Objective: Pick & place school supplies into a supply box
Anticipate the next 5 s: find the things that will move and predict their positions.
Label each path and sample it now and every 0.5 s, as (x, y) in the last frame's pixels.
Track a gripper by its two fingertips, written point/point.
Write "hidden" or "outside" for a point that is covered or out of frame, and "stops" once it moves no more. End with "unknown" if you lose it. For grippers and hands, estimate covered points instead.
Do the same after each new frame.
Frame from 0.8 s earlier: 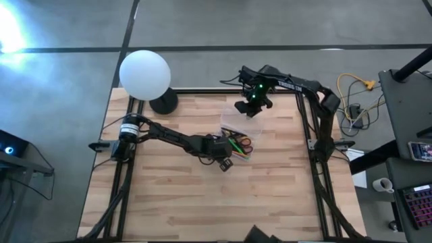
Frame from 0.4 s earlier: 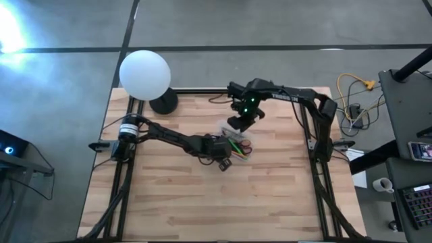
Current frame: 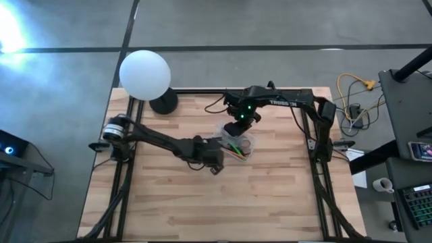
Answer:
robot's left gripper: (214, 153)/(214, 153) (210, 154)/(211, 155) (220, 157)/(220, 157) (223, 155)/(223, 155) (221, 151)/(221, 151) (212, 155)/(213, 156) (211, 152)/(212, 152) (211, 149)/(212, 150) (196, 139)/(196, 140) (195, 131)/(196, 131) (188, 142)/(188, 143)
robot's right gripper: (238, 136)/(238, 136) (239, 145)/(239, 145) (237, 146)/(237, 146) (235, 147)/(235, 147) (235, 149)/(235, 149) (231, 138)/(231, 138) (248, 124)/(248, 124) (261, 121)/(261, 121) (277, 135)/(277, 135) (287, 140)/(287, 140) (280, 142)/(280, 142)

